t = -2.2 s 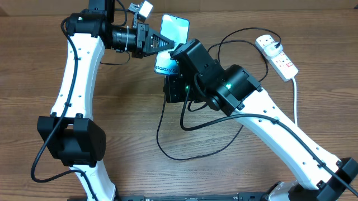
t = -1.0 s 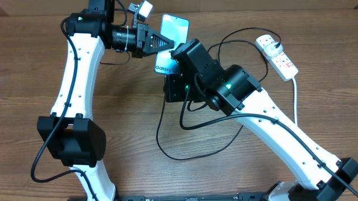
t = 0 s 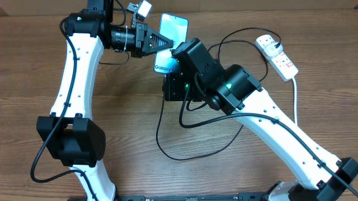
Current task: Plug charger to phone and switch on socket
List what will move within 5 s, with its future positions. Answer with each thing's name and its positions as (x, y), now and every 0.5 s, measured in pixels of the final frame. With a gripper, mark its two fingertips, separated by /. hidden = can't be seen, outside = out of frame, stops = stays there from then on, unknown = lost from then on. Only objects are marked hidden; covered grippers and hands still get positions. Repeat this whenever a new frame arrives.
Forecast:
Galaxy smartphone: (171, 44) (171, 44) (170, 44) (169, 43) (170, 46) (165, 41) (130, 52) (136, 69) (137, 75) (126, 77) (125, 77)
black charger cable plug: (164, 79) (165, 78) (165, 78) (163, 78) (149, 83) (151, 82) (151, 82) (151, 82) (151, 82) (151, 82) (169, 86)
robot's left gripper: (172, 44)/(172, 44) (171, 44)/(171, 44) (171, 44)/(171, 44) (170, 44)/(170, 44) (171, 46)/(171, 46) (161, 40)/(161, 40) (129, 53)/(130, 53) (137, 66)/(137, 66) (137, 72)/(137, 72) (126, 73)/(126, 73) (121, 75)/(121, 75)
robot's right gripper: (166, 89)/(166, 89) (166, 89)/(166, 89) (166, 88)/(166, 88) (164, 87)/(164, 87) (166, 80)/(166, 80) (172, 80)/(175, 81) (173, 75)/(192, 77) (195, 67)/(225, 75) (198, 64)/(227, 73) (154, 87)/(174, 86) (141, 105)/(156, 102)

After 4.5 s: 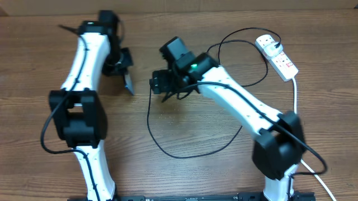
Galaxy smartphone: (126, 77) (125, 77) (123, 77) (123, 77) (123, 77) (123, 77) (148, 60) (155, 48) (158, 46) (157, 47) (149, 49)
black charger cable plug: (151, 82) (169, 86) (186, 89) (197, 87) (199, 84) (199, 84) (191, 73) (178, 91) (170, 96) (171, 103) (186, 118)
robot's left gripper: (126, 73)/(126, 73) (121, 75)/(121, 75) (121, 75)/(121, 75) (121, 75)/(121, 74) (121, 75)/(121, 75) (121, 75)/(121, 75) (149, 63)/(149, 63) (155, 44)/(155, 44) (161, 46)/(161, 46) (154, 44)/(154, 44) (149, 47)/(149, 47)
robot's right gripper: (154, 87)/(174, 86) (141, 105)/(156, 102) (166, 106)/(179, 106) (196, 85)/(207, 89) (198, 83)/(203, 86) (200, 83)/(201, 83) (194, 81)/(194, 81) (182, 98)/(182, 98) (167, 99)/(167, 99) (171, 109)/(171, 109) (185, 121)/(193, 124)

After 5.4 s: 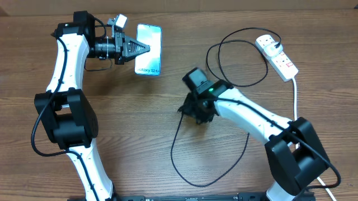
Galaxy smartphone: (148, 50) (147, 51) (146, 51) (138, 48) (110, 56) (112, 57) (112, 57) (112, 58) (132, 57) (153, 55) (157, 54)
black charger cable plug: (183, 110) (183, 110) (183, 111) (183, 111) (183, 112) (179, 113) (179, 113) (180, 113) (177, 111) (166, 109) (163, 98)
robot's left gripper: (148, 48)/(148, 48) (148, 49)/(148, 49) (147, 50)/(147, 50) (140, 46)/(140, 46) (110, 55)/(110, 55) (112, 56)/(112, 56) (112, 56)/(112, 56) (112, 57)/(112, 57) (136, 56)/(136, 56) (157, 51)/(157, 51) (158, 51)/(158, 51)
robot's right gripper: (186, 110)/(195, 114) (190, 104)/(199, 106) (176, 111)/(187, 112) (178, 111)/(187, 113) (177, 114)/(184, 115) (179, 116)/(184, 117) (180, 117)/(183, 117) (181, 117)/(181, 117) (177, 103)/(177, 103) (160, 117)/(160, 117) (164, 103)/(164, 103)

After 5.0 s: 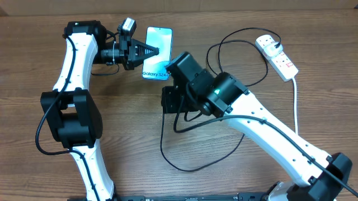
black charger cable plug: (163, 98) (158, 93) (154, 90) (154, 91) (154, 91) (153, 89) (153, 87) (153, 86) (154, 84) stops
robot's right gripper: (164, 103)/(164, 103) (156, 101)/(156, 101) (155, 98)/(155, 98) (154, 99)/(154, 99) (157, 100)/(157, 100) (155, 98)/(155, 98) (153, 97)/(153, 97) (156, 95)/(156, 95) stops

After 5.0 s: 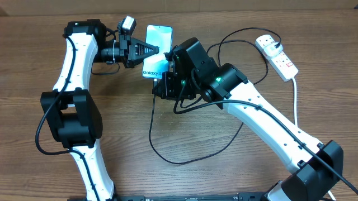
Galaxy smartphone: (157, 52) (157, 52) (157, 52) (157, 52) (157, 51) (158, 53) (160, 53) (159, 58) (169, 64) (171, 74) (172, 77)
black charger cable plug: (155, 83) (155, 83) (155, 83) (155, 82) (155, 82) (158, 83) (161, 84) (159, 86) (168, 91) (170, 98) (171, 100)
robot's left gripper: (158, 50)/(158, 49) (158, 50)/(158, 50) (158, 50)/(158, 50) (158, 49)/(158, 49) (158, 50)/(158, 50) (158, 51)/(158, 51) (160, 52)/(160, 52) (159, 58)/(159, 58) (171, 64)/(171, 64) (172, 76)/(173, 76) (174, 78)/(174, 78)
robot's right gripper: (156, 92)/(156, 92) (156, 93)/(156, 93) (155, 92)/(155, 92) (157, 89)/(157, 89) (156, 89)/(156, 89) (156, 86)/(159, 86) (155, 79)/(174, 82) (192, 74)/(215, 83) (205, 73)/(228, 84) (208, 76)/(232, 86) (208, 76)/(232, 86)

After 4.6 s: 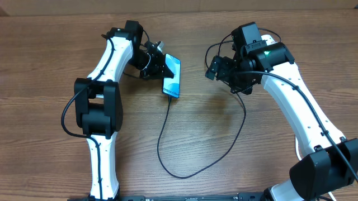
Galaxy smartphone: (171, 76) (172, 77) (172, 77) (170, 79) (168, 80) (166, 81) stops
black charger cable plug: (170, 99) (171, 100) (171, 101) (169, 102) (167, 103) (165, 103) stops
robot's left gripper: (172, 76)/(172, 76) (174, 77)/(174, 77) (171, 78)/(173, 77) (167, 80)/(170, 79) (164, 82)/(168, 80) (160, 82)/(166, 80) (154, 81)/(162, 80) (150, 76)/(155, 75) (125, 40)/(154, 36) (108, 29)/(142, 27) (106, 29)/(141, 27)
robot's right gripper: (208, 76)/(232, 86) (208, 76)/(233, 86) (208, 76)/(233, 85) (208, 76)/(233, 86) (208, 76)/(233, 86) (208, 76)/(233, 86) (208, 76)/(233, 86) (209, 76)/(234, 86) (239, 59)/(265, 71) (283, 26)/(310, 38) (300, 37)/(325, 50)

